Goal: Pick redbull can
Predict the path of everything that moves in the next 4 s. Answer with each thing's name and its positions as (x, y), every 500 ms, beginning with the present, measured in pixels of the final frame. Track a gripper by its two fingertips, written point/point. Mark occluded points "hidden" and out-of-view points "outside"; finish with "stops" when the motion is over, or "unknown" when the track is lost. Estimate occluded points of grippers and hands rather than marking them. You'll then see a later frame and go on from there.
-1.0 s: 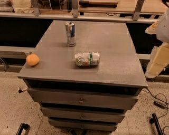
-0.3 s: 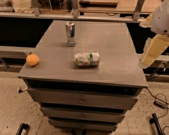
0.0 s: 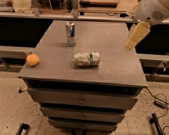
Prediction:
silver and blue Red Bull can: (71, 34) (71, 34) (71, 34) (71, 34) (71, 34) (71, 34) (70, 34) (70, 34) (73, 32)
robot gripper: (126, 50)/(127, 13) (101, 39)/(108, 6) (88, 36)/(98, 7) (80, 35)/(92, 13) (73, 35)/(86, 18) (67, 36)/(79, 19) (62, 34)/(70, 22) (60, 31)/(65, 23) (64, 27)/(67, 21)

